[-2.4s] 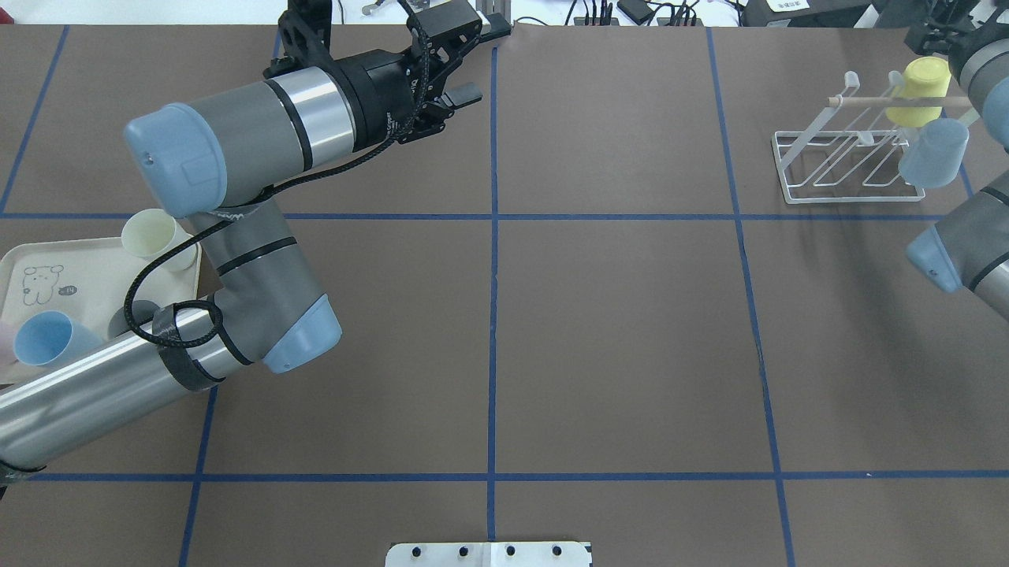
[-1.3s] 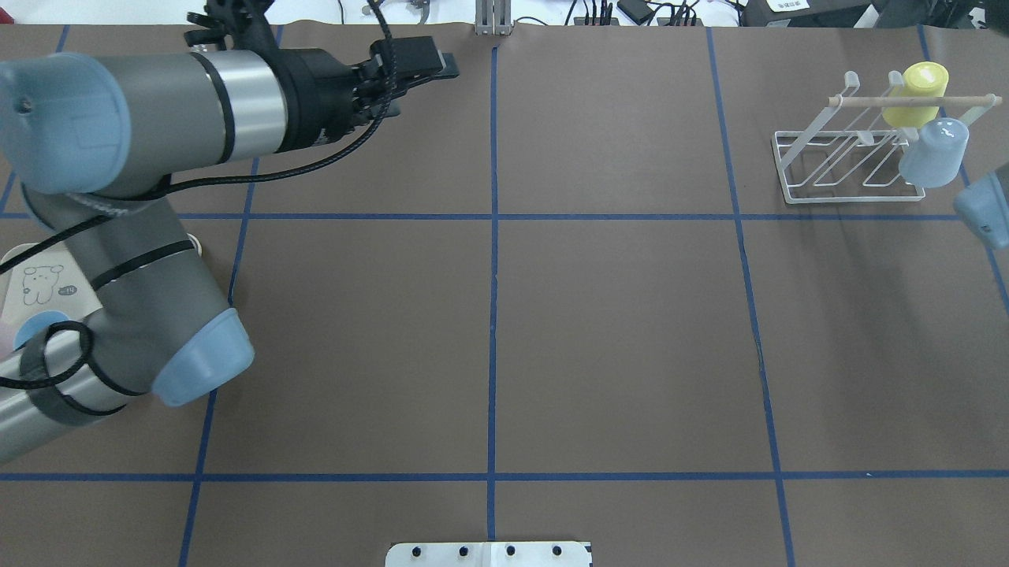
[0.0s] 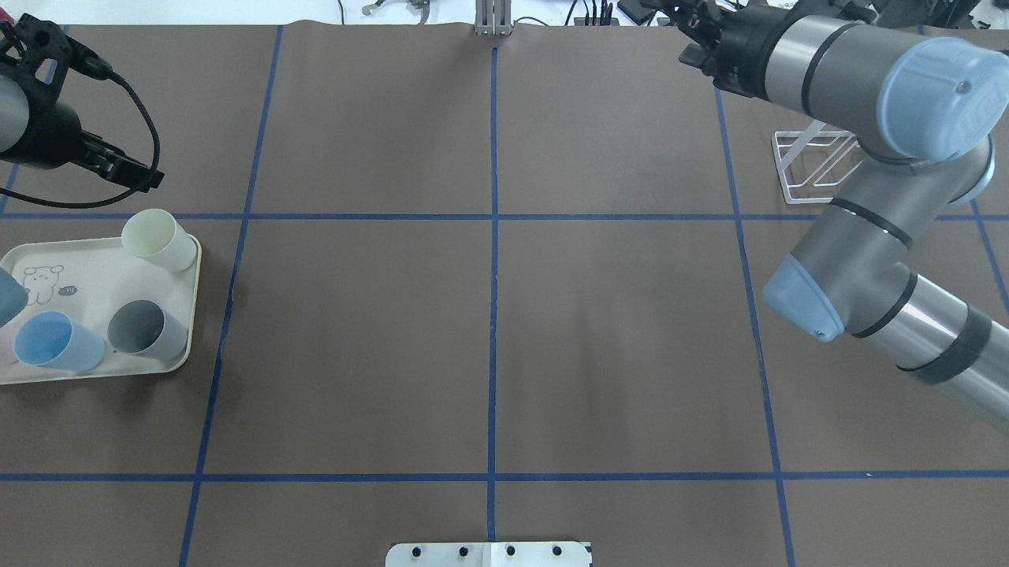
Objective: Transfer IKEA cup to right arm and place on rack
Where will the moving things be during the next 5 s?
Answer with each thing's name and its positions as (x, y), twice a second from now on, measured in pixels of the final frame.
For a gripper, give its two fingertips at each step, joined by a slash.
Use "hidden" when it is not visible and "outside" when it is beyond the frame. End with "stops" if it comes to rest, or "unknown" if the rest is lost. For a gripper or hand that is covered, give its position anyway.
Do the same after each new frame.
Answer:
white cup: (159, 239) (159, 239) (159, 239) (159, 239) (159, 239) (164, 241) (142, 184) (120, 126) (194, 49) (265, 14) (388, 22)
robot's left gripper: (105, 147)/(162, 180) (89, 153)/(140, 188) (91, 165)/(140, 198) (108, 192)/(154, 225) (120, 206)/(161, 237) (148, 227)/(153, 231) (112, 197)/(114, 198) (87, 120)/(90, 121) (172, 45)/(174, 44) (245, 29)/(246, 27) (375, 53)/(375, 50)
robot's right gripper: outside/(687, 51) (591, 33)/(625, 83) (579, 41)/(614, 91) (578, 43)/(612, 92) (577, 41)/(612, 91) (577, 41)/(611, 91) (576, 40)/(610, 90) (572, 37)/(607, 88) (567, 24)/(598, 82) (540, 38)/(564, 98) (511, 60)/(528, 119)

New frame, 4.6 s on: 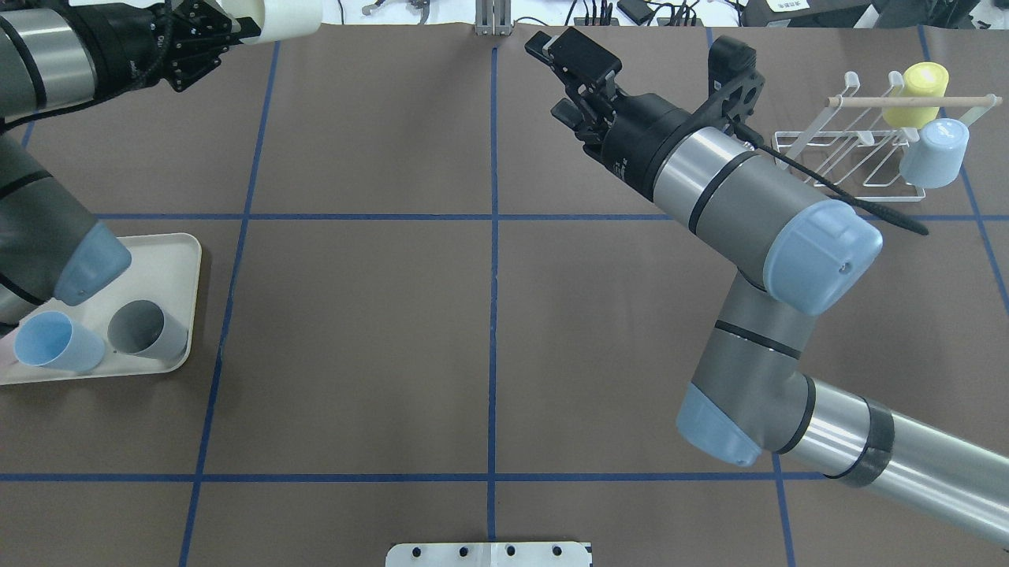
white cup: (276, 11) (401, 23) (450, 32) (465, 32) (480, 40) (492, 56) (497, 63) (496, 64) (505, 77) (508, 82) (510, 87)
robot's left gripper: (261, 32)/(262, 30) (397, 58)/(397, 55) (432, 72)/(431, 69) (451, 67)/(449, 64) (477, 78)/(476, 75) (496, 102)/(495, 99) (499, 102)/(498, 99) (499, 102)/(498, 99) (506, 114)/(505, 111) (509, 116)/(507, 113) (513, 126)/(512, 123)
robot's right gripper: (534, 43)/(557, 103) (508, 58)/(525, 118) (516, 31)/(525, 99) stops

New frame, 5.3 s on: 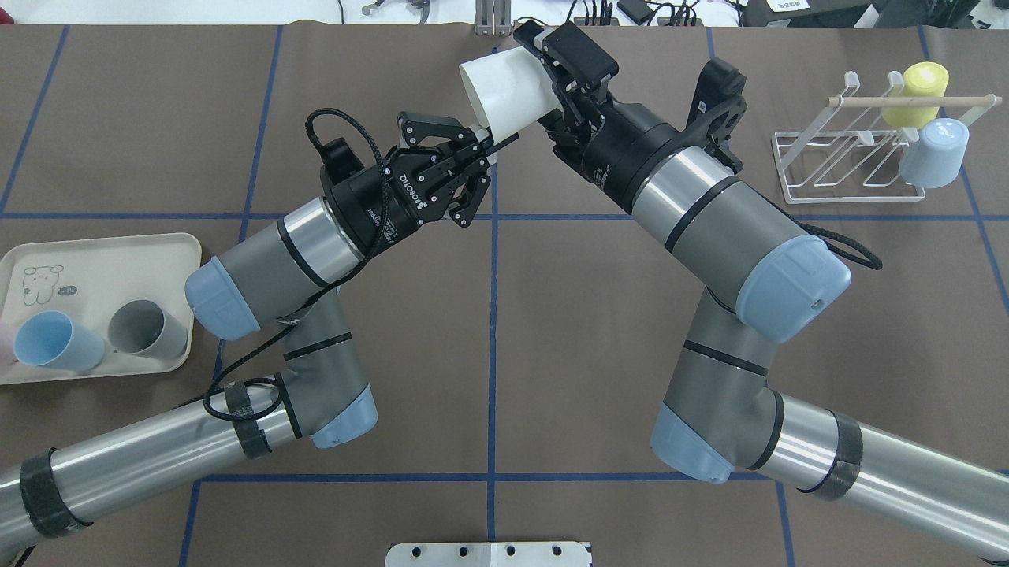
white cup: (512, 90) (512, 91) (515, 97) (517, 101) (524, 90) (533, 75) (549, 60) (640, 40) (775, 56) (864, 96) (932, 126)
robot's left gripper: (514, 127)/(513, 125) (515, 128)/(514, 125) (519, 136)/(518, 133) (521, 139)/(520, 136) (523, 140)/(521, 135) (530, 168)/(503, 110) (525, 175)/(491, 102) (520, 162)/(503, 94) (514, 142)/(523, 79) stops
robot's right gripper: (522, 31)/(531, 98) (522, 32)/(531, 98) (521, 33)/(530, 98) (520, 34)/(529, 96) (518, 43)/(526, 90) (524, 35)/(531, 81) outside/(558, 42) outside/(653, 22) (774, 7)/(809, 36) (888, 71)/(939, 84) (923, 88)/(972, 98)

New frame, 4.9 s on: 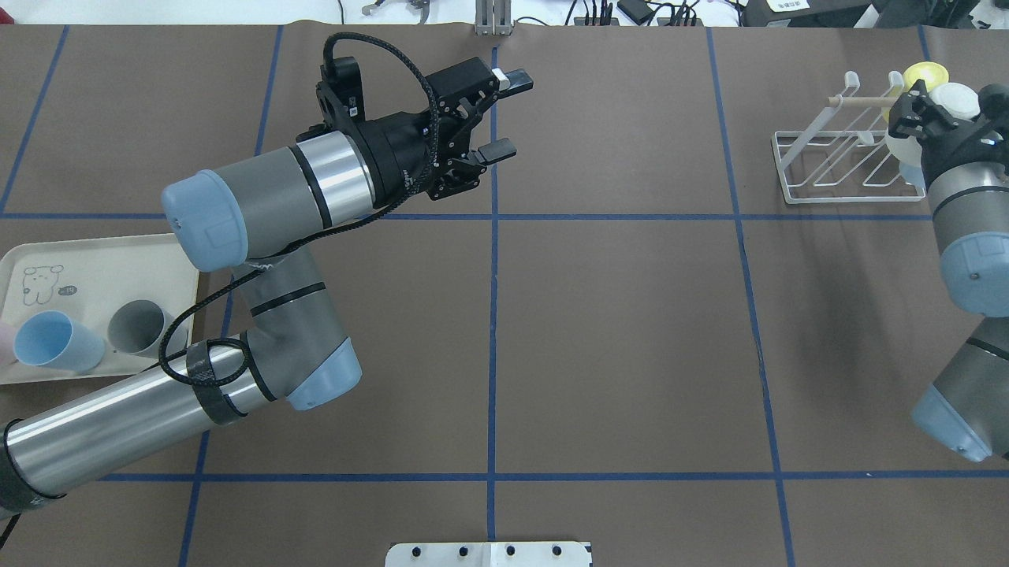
white cup: (930, 126) (938, 127) (929, 122) (925, 123) (920, 128) (907, 128) (907, 131) (905, 139) (891, 153) stops
robot's left gripper: (513, 143)/(527, 82) (514, 145)/(528, 84) (512, 147)/(527, 86) (509, 150)/(523, 91) (507, 150)/(521, 90) (508, 148)/(521, 87) (509, 147)/(522, 86) (510, 149)/(523, 88) (509, 147)/(523, 85) (508, 138)/(528, 71) (426, 119)/(458, 64)
robot's right gripper: (918, 85)/(967, 96) (929, 91)/(977, 100) (918, 84)/(965, 94) (914, 87)/(961, 96) (908, 93)/(955, 101) (895, 94)/(941, 102) (896, 97)/(942, 105) (901, 101)/(947, 109) (891, 105)/(955, 116) stops

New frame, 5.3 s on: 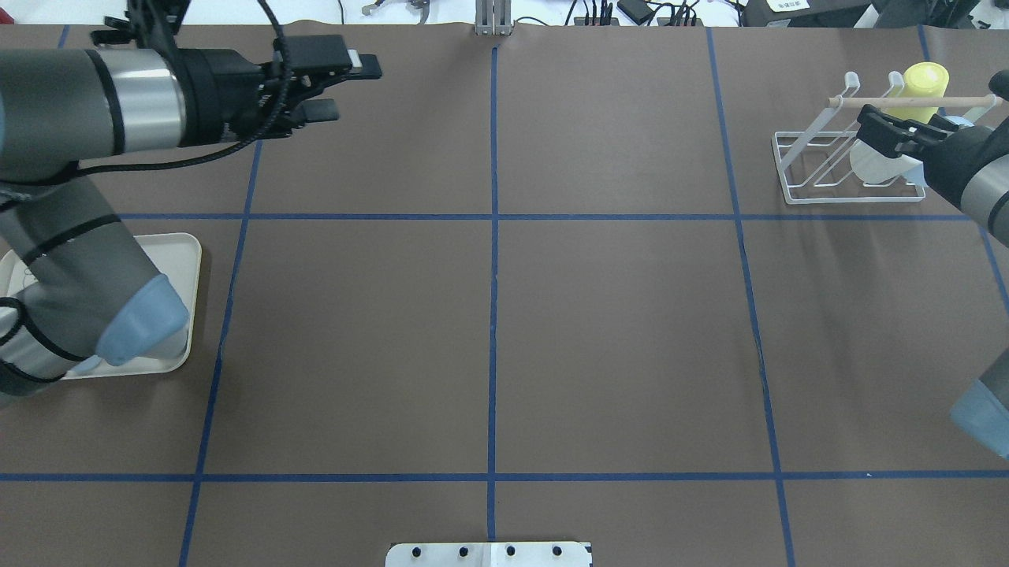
robot's left gripper: (341, 108)/(379, 69) (213, 106)/(256, 91) (116, 119)/(165, 125) (54, 135)/(106, 151) outside/(52, 169) outside outside outside outside outside outside
robot's right gripper: (866, 112)/(930, 120) (811, 113)/(870, 124) (700, 111)/(751, 132) (602, 121)/(653, 146) (539, 125)/(591, 154) (477, 133)/(531, 166) (461, 133)/(514, 169) stops

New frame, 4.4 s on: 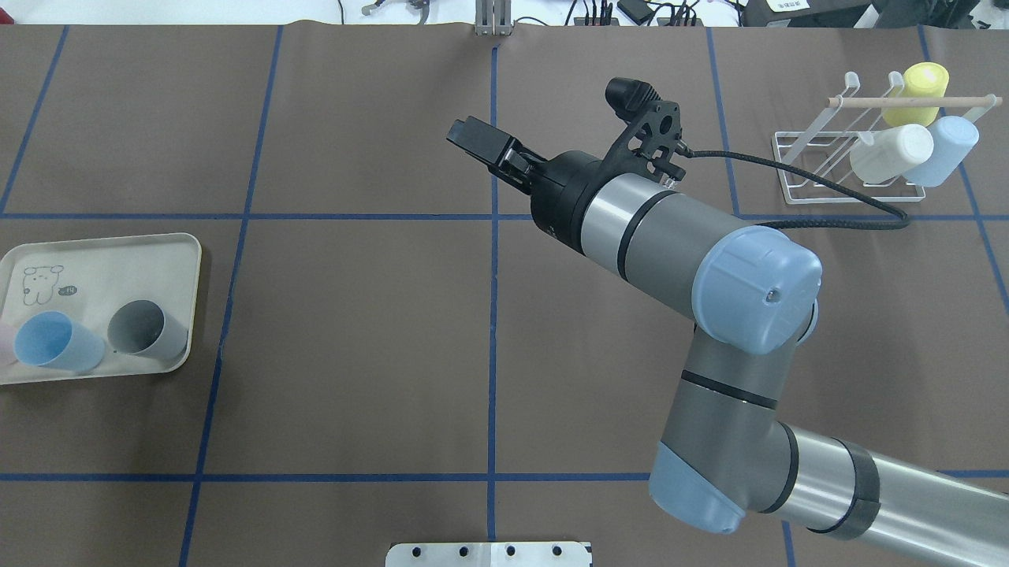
pink cup: (3, 345) (3, 345) (3, 345) (3, 345) (3, 345) (1, 332) hidden hidden hidden (13, 2) hidden

